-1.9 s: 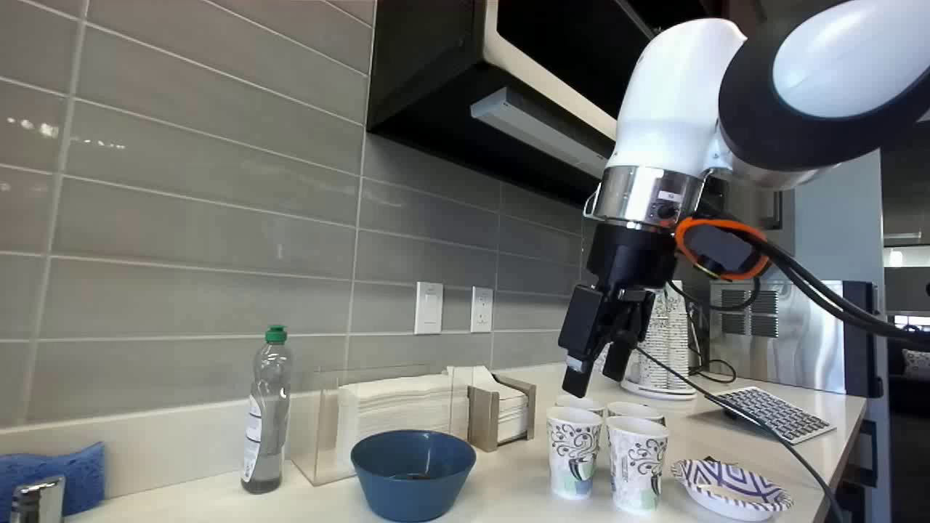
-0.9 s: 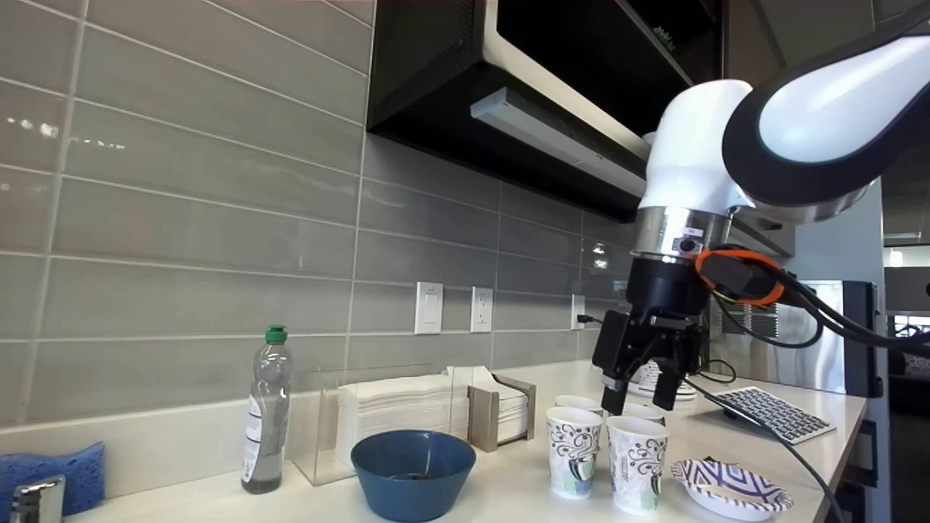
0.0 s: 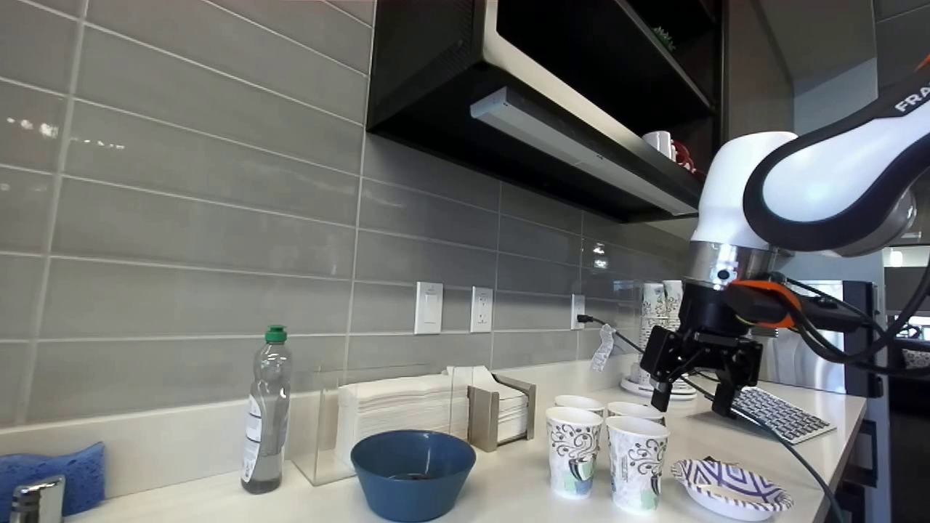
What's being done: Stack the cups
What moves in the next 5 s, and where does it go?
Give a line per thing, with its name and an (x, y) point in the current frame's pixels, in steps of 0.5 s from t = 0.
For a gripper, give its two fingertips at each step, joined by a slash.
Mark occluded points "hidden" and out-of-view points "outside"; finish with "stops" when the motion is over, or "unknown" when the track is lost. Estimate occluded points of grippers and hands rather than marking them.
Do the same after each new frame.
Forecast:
patterned paper cup: (636, 463) (636, 463) (634, 462) (632, 460) (629, 459) (631, 459) (633, 460) (644, 461) (659, 458) (644, 386) (612, 351)
gripper: (718, 413)/(661, 409) (707, 423)/(653, 421) (694, 433)/(655, 432) (680, 432)/(662, 431) (690, 430)/(645, 427) (693, 436)/(641, 430) (679, 448)/(655, 446) (670, 448)/(668, 448) (687, 440)/(685, 440) (670, 365)/(668, 365) (637, 318)/(635, 318)

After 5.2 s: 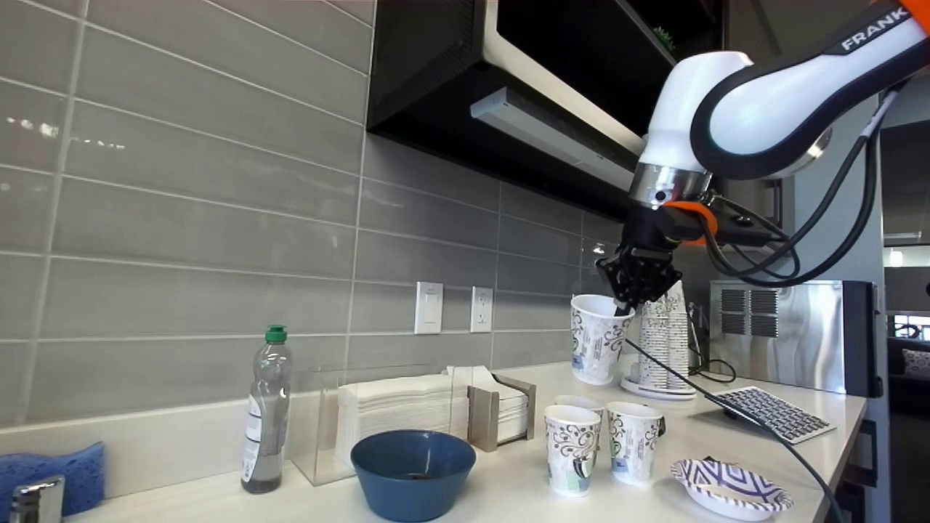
patterned paper cup: (599, 338) (577, 367) (578, 379) (573, 432) (573, 443) stops
patterned paper cup: (634, 442) (634, 442) (634, 442) (634, 442) (634, 442) (634, 442) (634, 442) (636, 442) (639, 443) (641, 424) (642, 384)
gripper: (623, 322)/(621, 322) (600, 352)/(598, 352) (602, 363)/(600, 363) (613, 366)/(593, 366) (628, 359)/(586, 358) (658, 369)/(609, 366) (688, 394)/(634, 389) (698, 419)/(647, 414) (678, 431)/(656, 428) (667, 420)/(665, 419) (668, 377)/(666, 377)

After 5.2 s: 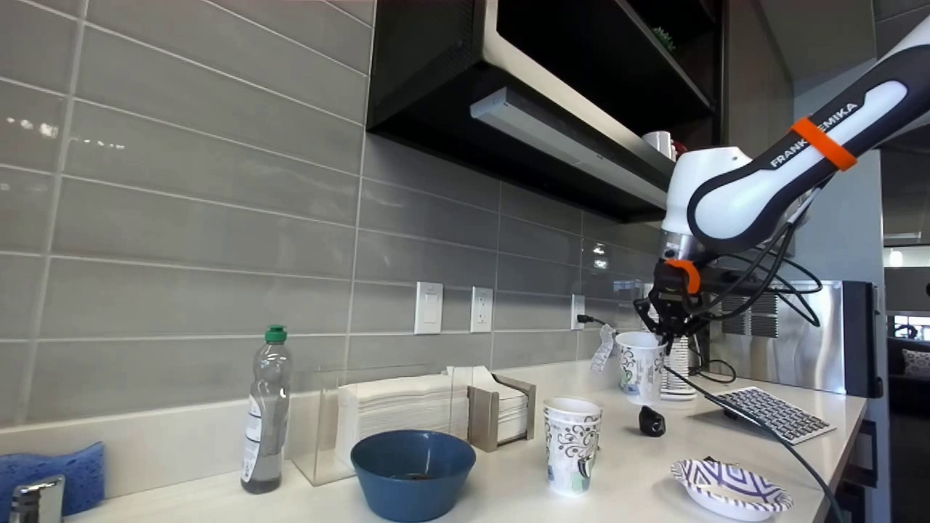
patterned paper cup: (642, 368) (611, 337) (593, 345) (585, 359) (581, 367) (582, 372) (584, 390) (578, 427) stops
gripper: (665, 352)/(663, 352) (635, 318)/(633, 317) (614, 332)/(612, 332) (609, 347)/(608, 346) (602, 352)/(601, 352) (605, 357)/(603, 357) (611, 363)/(605, 362) (619, 362)/(589, 357) (616, 376)/(569, 368) (619, 408)/(571, 399) (615, 430)/(572, 421)

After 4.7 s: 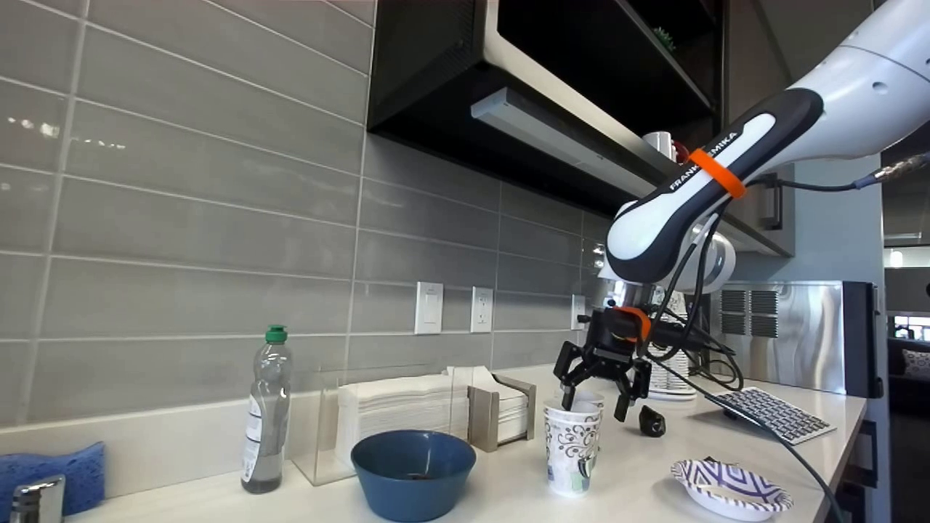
patterned paper cup: (573, 443) (573, 443) (561, 442) (554, 431) (550, 384) (571, 338) (585, 333) (590, 345) (589, 353) (586, 358) (581, 402)
patterned paper cup: (573, 450) (573, 450) (559, 450) (551, 439) (547, 393) (568, 345) (582, 341) (588, 352) (587, 361) (585, 365) (581, 410)
gripper: (618, 419)/(569, 410) (608, 435)/(577, 429) (586, 433)/(583, 432) (579, 424)/(577, 424) (573, 380)/(571, 379) (592, 329)/(591, 328) (609, 330)/(607, 330) (613, 341)/(611, 341) (613, 350)/(612, 350) (610, 353)/(609, 352) (616, 356)/(602, 352)

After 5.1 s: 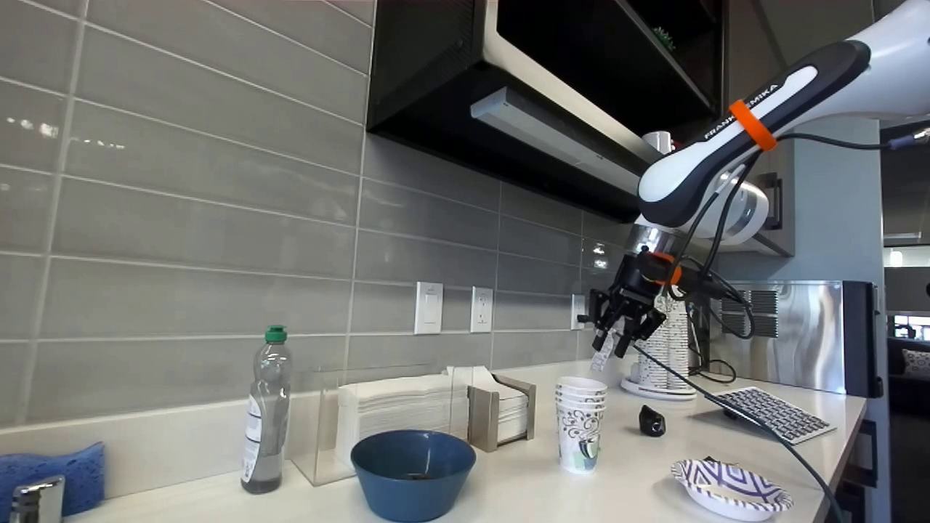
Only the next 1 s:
gripper: (619, 356)/(599, 350) (632, 349)/(591, 336) (639, 344)/(595, 331)

